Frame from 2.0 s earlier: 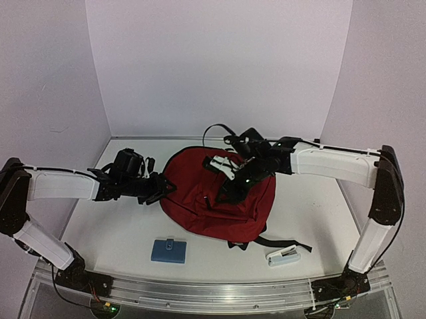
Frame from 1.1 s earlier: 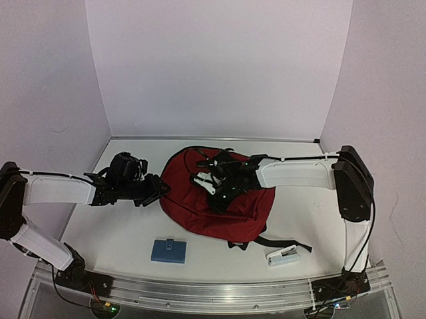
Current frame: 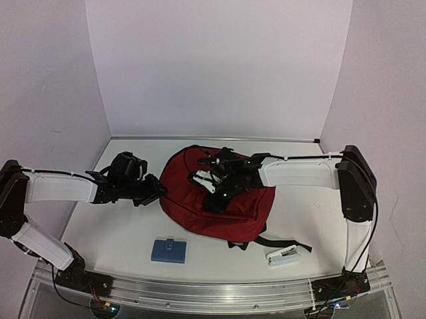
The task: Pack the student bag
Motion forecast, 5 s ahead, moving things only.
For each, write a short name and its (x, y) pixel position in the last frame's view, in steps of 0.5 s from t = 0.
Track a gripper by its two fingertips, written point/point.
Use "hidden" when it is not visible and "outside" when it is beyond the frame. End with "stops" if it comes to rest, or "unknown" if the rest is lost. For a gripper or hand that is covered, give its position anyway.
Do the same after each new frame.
red backpack: (219, 194) (219, 194) (219, 193) (219, 193) (219, 193) (219, 193) (221, 193) (221, 195) (221, 195) (227, 193) (230, 193)
left gripper: (167, 190)/(166, 193) (167, 190)/(166, 193) (167, 190)/(166, 193) (167, 190)/(166, 193) (178, 174)/(176, 178) (201, 188)/(198, 192) (200, 191)/(199, 194) (198, 193)/(197, 195) (197, 192)/(196, 194) (212, 195)/(211, 197) (222, 192)/(221, 196)
right gripper: (204, 208)/(207, 211) (206, 207)/(208, 209) (207, 195)/(210, 197) (213, 196)/(215, 198) (215, 183)/(218, 185) (215, 183)/(217, 185) (221, 176)/(223, 178) (228, 159)/(230, 161) (230, 150)/(232, 152) (227, 145)/(229, 147) (230, 141)/(232, 143)

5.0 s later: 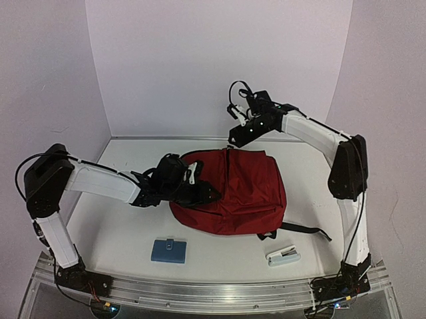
left gripper: (222, 195)/(220, 198) (227, 165)/(226, 170) (222, 172)/(220, 175) (220, 173)/(218, 177) (217, 174)/(216, 176) (215, 172)/(214, 175) (215, 172)/(214, 175) (214, 171)/(213, 173) (211, 163)/(210, 166) (208, 159)/(207, 161) (224, 164)/(222, 167)
right gripper: (228, 141)/(231, 143) (243, 145)/(248, 148) (237, 156)/(241, 159) (229, 166)/(233, 169) (223, 173)/(228, 176) (230, 158)/(234, 161) (221, 173)/(226, 177) (224, 180)/(229, 182) (231, 179)/(234, 180) stops

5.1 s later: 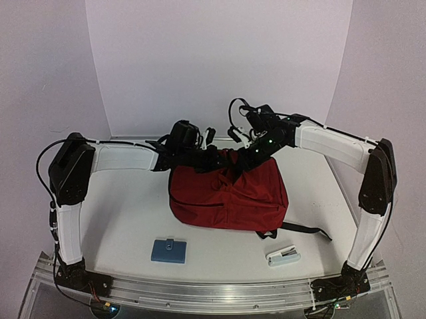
left gripper: (230, 163)/(229, 165) (232, 172)/(230, 175) (208, 159)/(207, 162) (232, 167)/(230, 170) (238, 172)/(236, 175) (244, 172)/(243, 174) (231, 159)/(229, 162) (209, 155)/(208, 158) (201, 168)/(199, 171) stops
right gripper: (234, 177)/(236, 179) (234, 177)/(237, 178) (234, 177)/(237, 179) (235, 176)/(238, 177) (235, 176)/(238, 177) (237, 174)/(240, 176) (237, 170)/(247, 173) (256, 196)/(276, 197) (287, 245)/(298, 240) (290, 259)/(292, 249) (286, 260)/(285, 249)

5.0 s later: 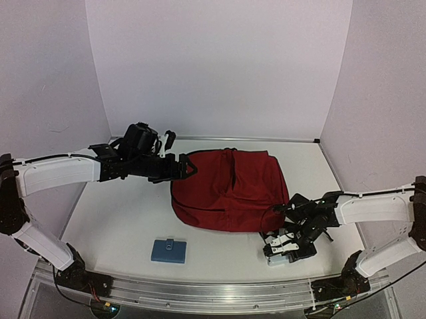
light blue and white stapler: (283, 256) (263, 232) (248, 197) (242, 195) (238, 191) (231, 187) (206, 171) (193, 162) (191, 165) (192, 165) (199, 166)
left gripper: (198, 169)/(196, 172) (199, 170)/(198, 173) (220, 183)/(205, 191) (231, 183)/(220, 192) (235, 184)/(226, 192) (228, 180)/(221, 187) (200, 164)/(196, 169) (187, 157)/(184, 162) (186, 159)/(182, 164) (187, 160)/(184, 164) (194, 161)/(191, 166)
right gripper: (287, 261)/(286, 251) (270, 239)/(272, 229) (254, 205)/(258, 195) (249, 203)/(253, 193) (246, 199)/(249, 189) (241, 189)/(248, 182) (231, 150)/(248, 158) (223, 162)/(232, 167) (229, 163)/(235, 167) (231, 167)/(235, 169) (236, 167)/(240, 168)

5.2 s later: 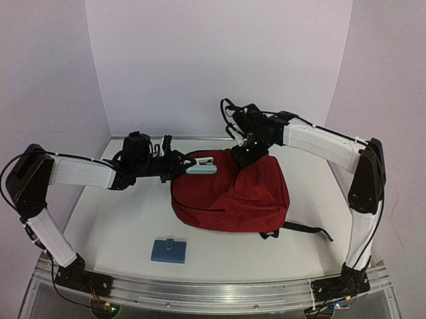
light blue and white stapler: (201, 166) (226, 166) (239, 174) (241, 177) (241, 177) (242, 177) (246, 177) (249, 177) (249, 177) (250, 177) hidden
left gripper: (196, 161)/(193, 166) (221, 161)/(217, 167) (237, 170)/(232, 175) (238, 173)/(234, 177) (235, 171)/(231, 177) (233, 167)/(228, 176) (239, 167)/(236, 173) (242, 166)/(240, 169) (231, 166)/(229, 168) (240, 179)/(238, 182) (247, 170)/(245, 173)

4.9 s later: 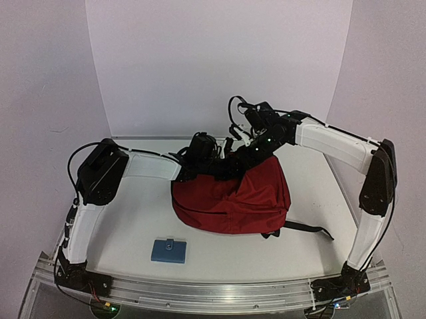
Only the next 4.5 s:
blue wallet: (168, 251) (168, 251) (168, 251) (168, 251) (168, 251) (172, 253) (170, 250) (166, 236) (181, 180) (196, 146)
left gripper: (248, 170)/(246, 173) (246, 170)/(244, 173) (203, 173)/(202, 177) (164, 224)/(162, 227) (160, 241)/(157, 243) (167, 243)/(162, 247) (160, 241)/(158, 244) (159, 222)/(157, 225) (171, 167)/(169, 171) (183, 136)/(182, 140)
right gripper: (240, 169)/(244, 171) (242, 167)/(245, 169) (231, 167)/(244, 171) (204, 211)/(226, 213) (194, 245)/(217, 241) (184, 269)/(188, 256) (184, 261)/(192, 251) (189, 230)/(211, 226) (205, 181)/(226, 181) (205, 159)/(214, 158)

